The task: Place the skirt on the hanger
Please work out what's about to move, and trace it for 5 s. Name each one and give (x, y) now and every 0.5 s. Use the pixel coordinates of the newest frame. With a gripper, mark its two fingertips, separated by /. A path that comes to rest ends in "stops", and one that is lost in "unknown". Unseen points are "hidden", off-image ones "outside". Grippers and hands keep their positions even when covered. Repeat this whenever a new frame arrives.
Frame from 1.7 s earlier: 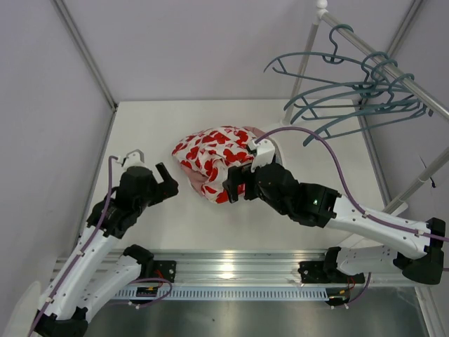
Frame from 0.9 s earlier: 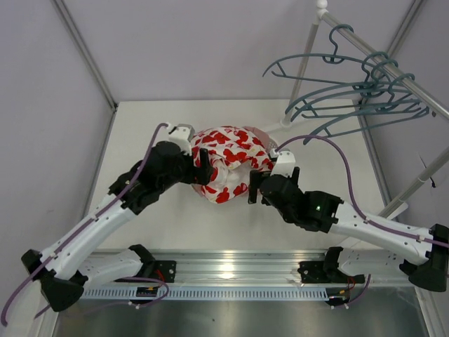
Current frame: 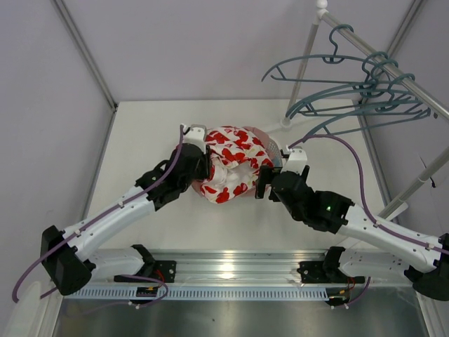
white skirt with red flowers: (227, 162) (227, 162) (223, 162) (216, 162) (205, 160) (175, 136) (149, 122) (140, 134) (130, 157) (125, 175) (142, 176)
robot's left gripper: (204, 161)/(211, 162) (210, 169)/(213, 169) (190, 155)/(190, 155) (175, 158)/(175, 158) (166, 159)/(166, 159) (121, 127)/(121, 127) (70, 96)/(70, 96) (59, 106)/(59, 106) (17, 114)/(17, 114) (37, 135)/(37, 135) (95, 130)/(95, 130)
robot's right gripper: (257, 181)/(284, 180) (258, 180)/(284, 180) (252, 180)/(278, 180) (249, 176)/(267, 176) (256, 177)/(257, 177) (221, 115)/(221, 115) (202, 67)/(202, 67) (194, 81)/(194, 81) (170, 115)/(170, 115) (182, 145)/(182, 145) (179, 150)/(179, 150)

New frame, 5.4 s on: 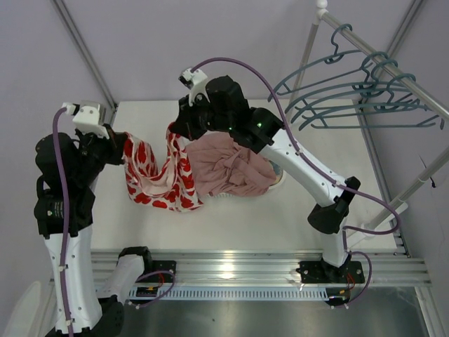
white skirt with red flowers: (161, 176) (161, 172) (128, 145) (133, 118) (152, 156) (133, 135) (150, 93) (170, 158) (169, 174) (172, 181) (175, 187)
robot's left gripper: (126, 133)/(126, 133) (130, 131)/(130, 131) (60, 109)/(60, 109) (40, 60)/(40, 60) (99, 155)/(99, 155) (69, 75)/(69, 75) (81, 45)/(81, 45) (113, 174)/(114, 174) (90, 148)/(119, 143) (95, 156)/(122, 146) (116, 182)/(135, 166)
robot's right gripper: (172, 130)/(172, 130) (165, 122)/(165, 122) (181, 107)/(181, 107) (180, 57)/(180, 57) (206, 173)/(206, 173) (186, 103)/(186, 103) (188, 60)/(188, 60) (205, 171)/(205, 171) (199, 191)/(199, 191) (211, 203)/(211, 203) (224, 211)/(224, 211)

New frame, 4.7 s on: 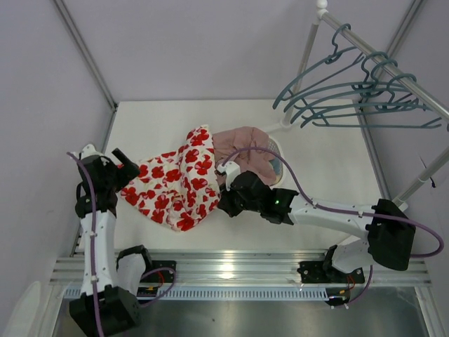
white skirt with red flowers: (174, 184) (175, 189) (177, 194) (177, 197) (177, 197) (177, 197) (171, 193) (166, 185) stops
robot's left gripper: (116, 181)/(135, 166) (115, 188)/(133, 171) (113, 189)/(130, 172) (95, 206)/(106, 185) (108, 210)/(118, 191) (116, 209)/(121, 199) (114, 176)/(114, 176) (107, 154)/(125, 141) (123, 148)/(146, 141) (139, 187)/(159, 182) (142, 195)/(159, 190)
robot's right gripper: (219, 205)/(219, 205) (229, 210)/(229, 210) (231, 212)/(247, 202) (183, 200)/(196, 191) (175, 214)/(188, 208) (169, 203)/(182, 198) (172, 179)/(186, 176) (188, 156)/(202, 155) (200, 167)/(216, 166) (219, 178)/(236, 177) (227, 175)/(244, 175)

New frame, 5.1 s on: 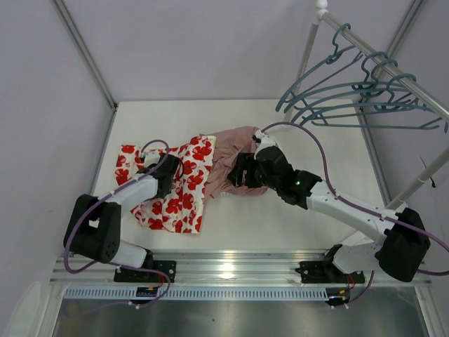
robot's left gripper: (144, 196)/(157, 192) (135, 190)/(135, 190) (141, 193)/(162, 188) (145, 197)/(157, 196) (136, 188)/(136, 188) (104, 221)/(120, 200) (109, 206)/(126, 185) (137, 195)/(146, 188) (118, 223)/(123, 211) (112, 197)/(122, 180) (165, 188)/(180, 184)
robot's right gripper: (229, 176)/(246, 175) (230, 176)/(247, 176) (230, 178)/(247, 177) (231, 178)/(247, 177) (230, 178)/(247, 178) (229, 182)/(246, 181) (229, 183)/(246, 181) (227, 185)/(243, 183) (215, 185)/(232, 182) (195, 151)/(214, 148) (204, 140)/(221, 139)

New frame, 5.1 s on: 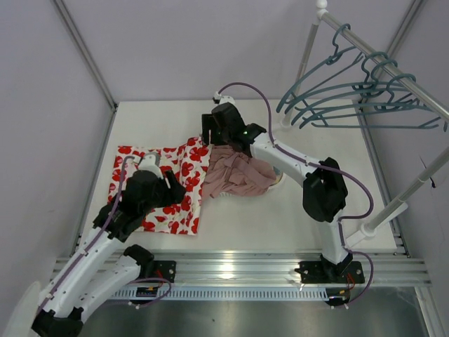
white skirt with red flowers: (159, 187) (159, 187) (159, 187) (157, 187) (152, 184) (148, 184) (150, 185) (148, 183) (143, 187) (142, 190) (142, 192)
robot's left gripper: (170, 191)/(185, 189) (181, 210)/(199, 210) (184, 216)/(202, 218) (190, 221)/(190, 221) (176, 203)/(176, 203) (159, 190)/(159, 190) (180, 190)/(180, 190) (150, 187)/(150, 187) (132, 205)/(132, 205) (109, 218)/(127, 197) (100, 175)/(122, 158)
robot's right gripper: (204, 138)/(221, 137) (205, 142)/(219, 140) (205, 140)/(215, 140) (208, 140)/(210, 140) (189, 130)/(189, 130) (166, 121)/(166, 121) (180, 113)/(180, 113) (160, 115)/(160, 115) (143, 138)/(143, 138) (127, 136)/(140, 136) (167, 109)/(186, 111)

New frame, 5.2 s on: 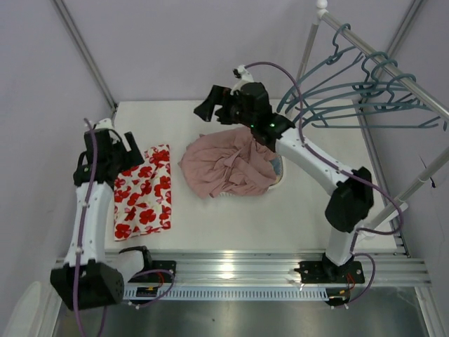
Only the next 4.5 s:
robot's left gripper: (118, 165)/(140, 156) (123, 155)/(139, 151) (129, 158)/(140, 156) (131, 158)/(131, 158) (113, 147)/(130, 141) (126, 160)/(138, 156) (131, 160)/(131, 160) (122, 159)/(138, 154) (127, 163)/(137, 161) (130, 160)/(130, 160)
robot's right gripper: (197, 111)/(216, 113) (227, 136)/(247, 137) (228, 140)/(248, 141) (228, 142)/(248, 143) stops

